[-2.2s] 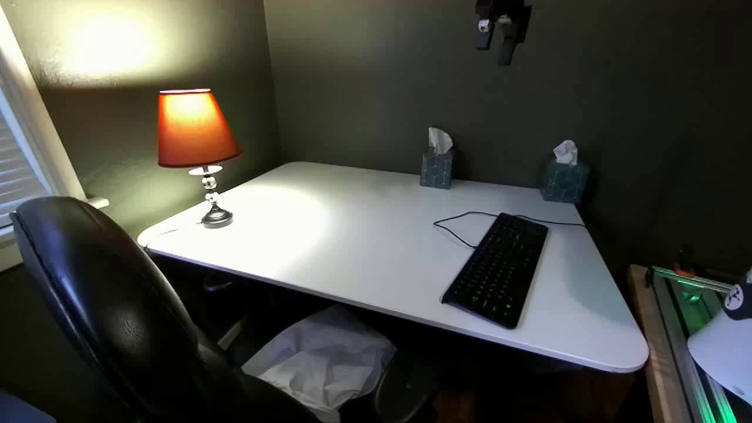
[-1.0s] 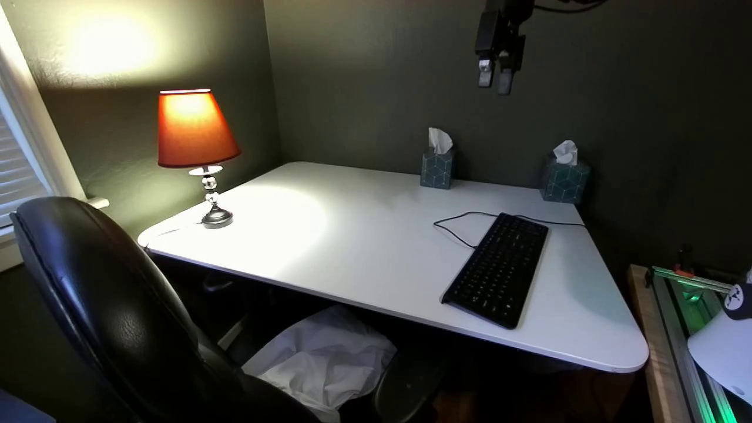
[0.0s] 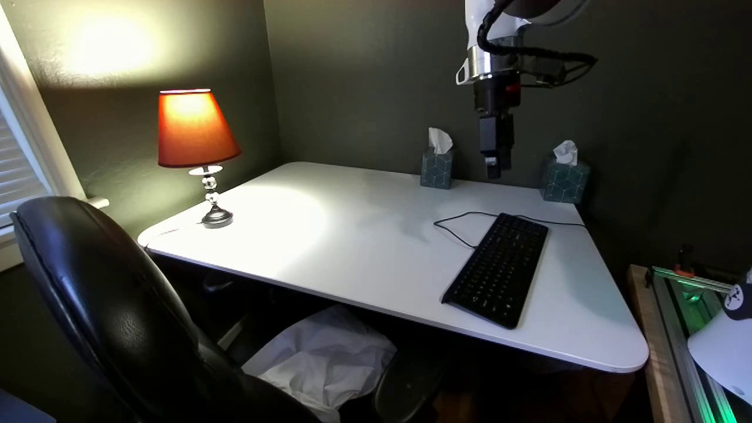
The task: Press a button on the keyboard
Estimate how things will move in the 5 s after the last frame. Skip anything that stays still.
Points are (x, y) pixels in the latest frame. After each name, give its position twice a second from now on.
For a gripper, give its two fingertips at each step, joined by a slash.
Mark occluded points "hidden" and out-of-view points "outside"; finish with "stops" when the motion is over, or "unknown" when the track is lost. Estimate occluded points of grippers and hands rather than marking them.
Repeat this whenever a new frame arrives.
gripper: (505, 169)/(496, 178) (503, 167)/(494, 176) (498, 191)/(490, 202) (488, 214)/(485, 228) (487, 241)/(486, 251) (481, 255)/(481, 256) (478, 261)/(478, 261) (476, 267)/(476, 267) (474, 271)/(474, 271) stops

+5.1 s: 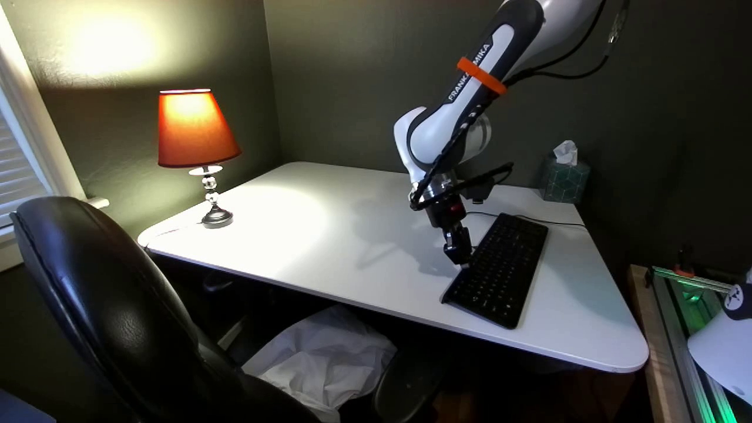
gripper: (472, 276)/(472, 276) (476, 276)/(476, 276) (476, 275)/(476, 276) (478, 276)/(478, 276) (477, 277)/(477, 277) (477, 278)/(477, 278) (477, 278)/(477, 279) (477, 278)/(477, 278) (475, 276)/(475, 276) (473, 268)/(470, 274) (471, 252)/(463, 267)

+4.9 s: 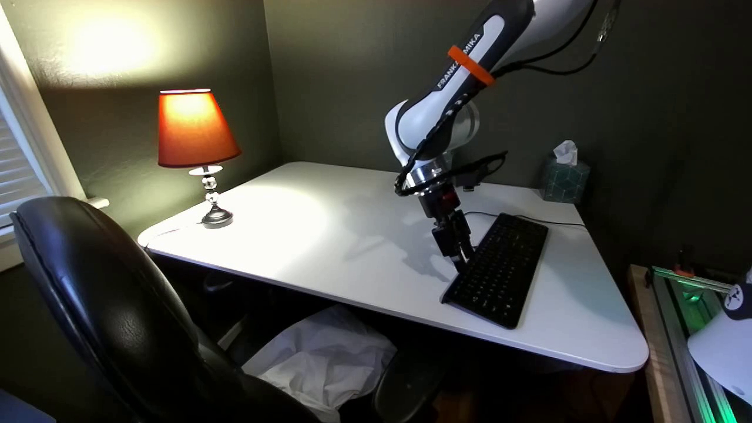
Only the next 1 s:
gripper: (471, 257)/(465, 269) (471, 244)/(463, 260) (473, 236)/(465, 251)

